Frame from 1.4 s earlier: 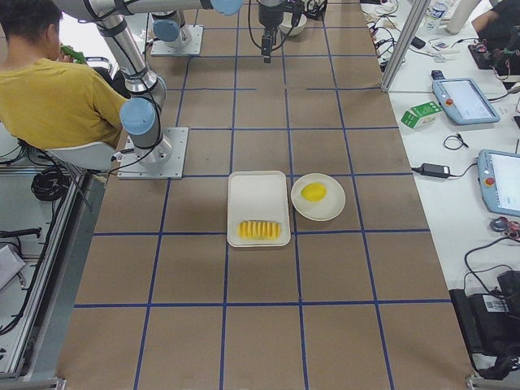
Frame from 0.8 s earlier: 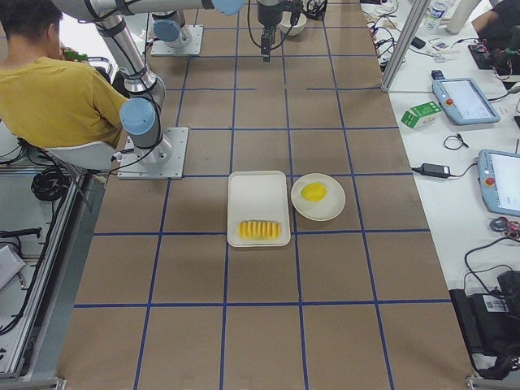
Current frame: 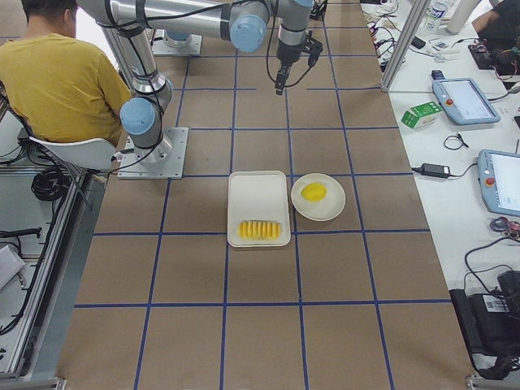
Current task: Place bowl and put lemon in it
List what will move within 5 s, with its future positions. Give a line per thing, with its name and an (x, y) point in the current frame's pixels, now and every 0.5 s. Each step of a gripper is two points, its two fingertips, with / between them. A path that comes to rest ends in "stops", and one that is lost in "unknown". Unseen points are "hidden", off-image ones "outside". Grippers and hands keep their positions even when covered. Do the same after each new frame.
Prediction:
yellow lemon: (314, 192) (314, 192) (314, 192) (314, 192) (313, 190) (308, 172) (302, 154) (297, 136) (295, 117) (293, 97) (293, 81)
white bowl: hidden hidden (292, 24) (292, 24) (292, 24) (295, 28) (297, 32) (300, 37) (297, 54) (294, 71) (293, 78)
left gripper (near arm): (279, 94)/(278, 86) (302, 142)/(300, 132) (318, 177)/(315, 166) (319, 189)/(316, 178) (319, 197)/(316, 186) (313, 179)/(311, 168) (307, 161)/(306, 151) (302, 143)/(300, 133) (299, 123)/(298, 114) (296, 103)/(296, 94) (294, 87)/(294, 78)
right gripper (far arm): outside outside (289, 18)/(289, 12) (290, 20)/(290, 14) (291, 22)/(291, 17) (294, 25)/(294, 20) (297, 28)/(297, 24) (299, 32)/(299, 29) (296, 49)/(296, 46) (294, 66)/(294, 63) (292, 66)/(292, 62)

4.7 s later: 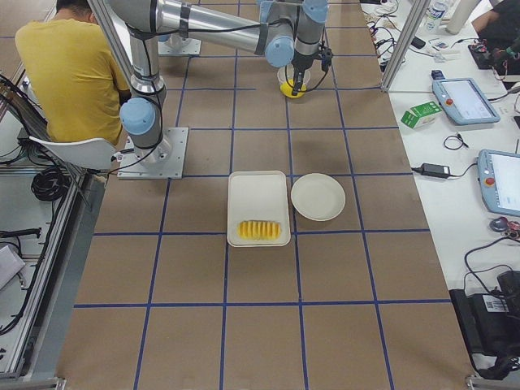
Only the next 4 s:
yellow lemon: (292, 89) (293, 76) (293, 68) (293, 72) (293, 76) stops
left gripper (near arm): (295, 95)/(295, 86) (293, 81)/(294, 72) (293, 73)/(293, 65) (293, 77)/(293, 69) (293, 81)/(293, 73) (294, 83)/(294, 75) (294, 83)/(294, 75) (295, 80)/(295, 72) (296, 77)/(296, 69)
right gripper (far arm): (292, 73)/(292, 70) (292, 61)/(292, 57) (291, 52)/(291, 46) (290, 46)/(290, 41) (289, 41)/(289, 35) (289, 38)/(289, 33) (289, 37)/(289, 32) outside outside

